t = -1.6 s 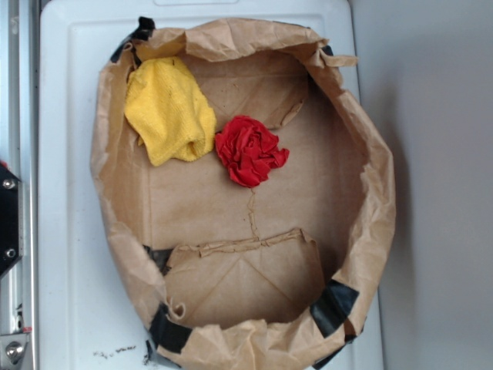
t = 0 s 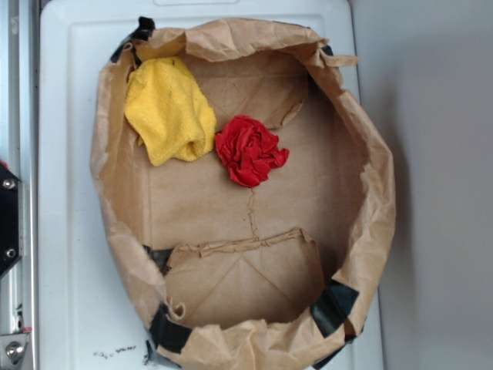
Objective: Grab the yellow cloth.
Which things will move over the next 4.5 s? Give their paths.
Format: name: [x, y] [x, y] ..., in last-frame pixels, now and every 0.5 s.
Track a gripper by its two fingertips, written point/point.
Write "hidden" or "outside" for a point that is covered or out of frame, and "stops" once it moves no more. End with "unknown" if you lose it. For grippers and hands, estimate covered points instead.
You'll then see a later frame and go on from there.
black robot gripper: outside outside [206, 131]/[214, 83] [219, 137]/[230, 91] [240, 147]/[257, 103] [262, 158]/[284, 115] [241, 137]/[266, 96] [206, 136]/[231, 95] [188, 144]/[214, 102] [177, 150]/[203, 108]

